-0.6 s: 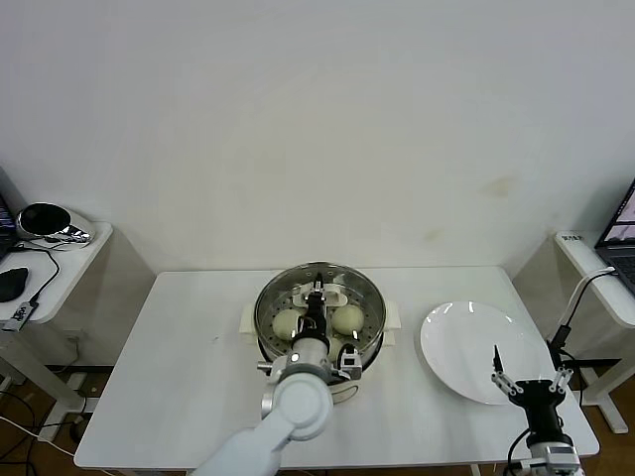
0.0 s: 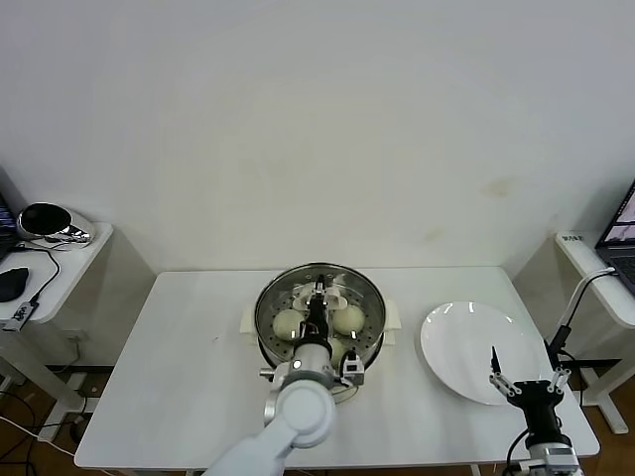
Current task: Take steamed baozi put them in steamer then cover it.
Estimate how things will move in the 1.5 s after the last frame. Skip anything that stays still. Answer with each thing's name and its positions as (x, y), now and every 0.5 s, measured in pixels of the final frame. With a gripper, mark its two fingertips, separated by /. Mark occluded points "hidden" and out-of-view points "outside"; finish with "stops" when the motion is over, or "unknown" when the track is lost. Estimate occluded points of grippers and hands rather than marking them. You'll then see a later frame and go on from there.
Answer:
robot's left gripper: (323, 273)/(324, 278) (316, 271)/(321, 294) (271, 291)/(299, 322) (183, 359)/(230, 370)
robot's right gripper: (540, 338)/(491, 342) (537, 338)/(488, 343) (529, 339)/(482, 345) (491, 361)/(449, 370)

